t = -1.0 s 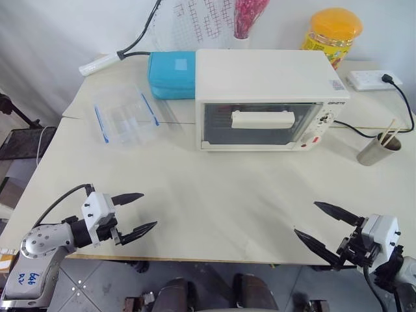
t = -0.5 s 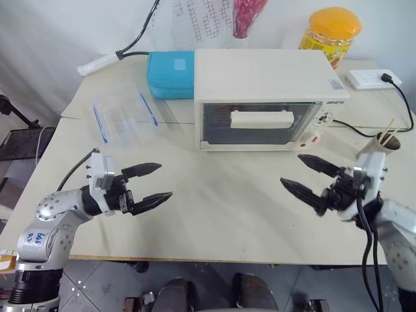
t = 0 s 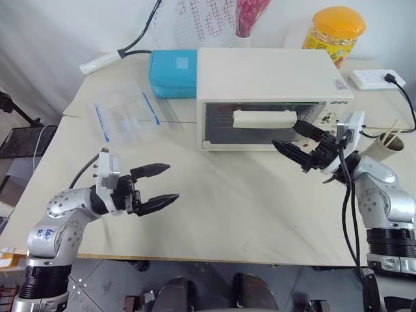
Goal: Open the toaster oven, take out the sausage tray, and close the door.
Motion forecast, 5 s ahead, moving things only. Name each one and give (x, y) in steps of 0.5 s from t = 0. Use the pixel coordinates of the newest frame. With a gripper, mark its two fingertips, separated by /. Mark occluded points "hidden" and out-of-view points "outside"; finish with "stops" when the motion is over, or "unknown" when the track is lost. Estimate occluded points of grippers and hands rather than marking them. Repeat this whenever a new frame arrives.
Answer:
glass oven door with white handle: (259, 124) (261, 145) (258, 158) (254, 174) (250, 174) (251, 174) (247, 173) (245, 172) (244, 169) (251, 170) (251, 170)
metal baking tray: (250, 111) (252, 111) (252, 111) (253, 112) (250, 112) (250, 111) (246, 112) (244, 122) (243, 145) (245, 159) (237, 161)
red sausage: hidden (234, 104) (235, 104) (235, 105) (232, 105) (233, 104) (229, 104) hidden (232, 134) (235, 146) (227, 148)
left gripper: (171, 166)/(179, 195) (167, 135)/(177, 151) (199, 149)/(204, 156) (226, 174)/(226, 175) (208, 174)/(212, 184) (192, 162)/(204, 181) (201, 142)/(214, 160) (201, 120)/(214, 135) (186, 131)/(197, 141) (193, 159)/(197, 161) (196, 165)/(196, 169)
right gripper: (290, 123)/(272, 141) (285, 153)/(269, 183) (302, 177)/(285, 206) (323, 204)/(304, 230) (291, 131)/(267, 159) (259, 107)/(250, 125) (248, 118)/(246, 124) (244, 131)/(244, 135) (244, 158)/(246, 163) (243, 170)/(245, 175) (235, 174)/(237, 179)

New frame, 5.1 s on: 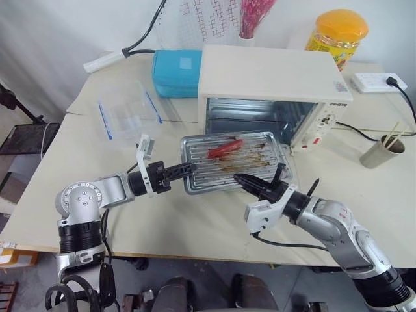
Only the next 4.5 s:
glass oven door with white handle: (251, 170) (251, 171) (251, 172) (248, 170) (249, 165) (253, 143) (261, 124) (265, 125) (267, 125) (262, 124)
metal baking tray: (236, 162) (223, 166) (196, 168) (148, 190) (131, 180) (137, 176) (177, 182) (237, 193) (259, 199) (255, 200)
red sausage: (226, 149) (222, 167) (202, 174) (157, 190) (145, 183) (153, 179) (187, 189) (240, 206) (260, 212) (257, 212)
left gripper: (197, 166)/(196, 170) (189, 171)/(187, 175) (168, 182)/(166, 187) (124, 211)/(122, 216) (112, 205)/(113, 211) (119, 201)/(120, 206) (151, 199)/(150, 203) (203, 195)/(200, 199) (228, 193)/(223, 196) (188, 178)/(191, 193)
right gripper: (233, 175)/(235, 179) (243, 178)/(243, 184) (270, 179)/(265, 193) (303, 194)/(303, 196) (300, 177)/(300, 178) (301, 154)/(301, 157) (321, 161)/(313, 176) (349, 203)/(329, 232) (356, 221)/(333, 251) (345, 214)/(326, 248)

